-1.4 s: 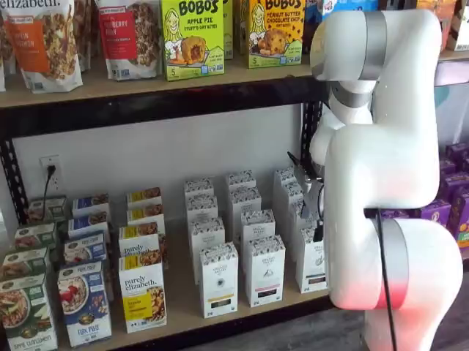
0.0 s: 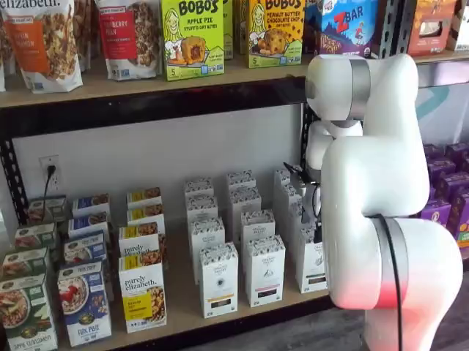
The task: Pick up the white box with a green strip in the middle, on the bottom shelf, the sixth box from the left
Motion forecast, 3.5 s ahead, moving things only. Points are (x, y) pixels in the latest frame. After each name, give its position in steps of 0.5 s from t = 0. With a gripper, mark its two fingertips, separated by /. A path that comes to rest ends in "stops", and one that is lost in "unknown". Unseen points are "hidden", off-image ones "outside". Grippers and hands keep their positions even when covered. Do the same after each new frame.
white box with green strip: (314, 261) (314, 261) (314, 261) (314, 261) (314, 261) (314, 265) (316, 268) (317, 273)
robot gripper: (317, 243)/(311, 223) (318, 252)/(311, 232) (318, 257)/(311, 237) (317, 259)/(311, 240) (318, 259)/(313, 245) (317, 259)/(313, 248) (318, 262)/(314, 251) (320, 265)/(316, 254)

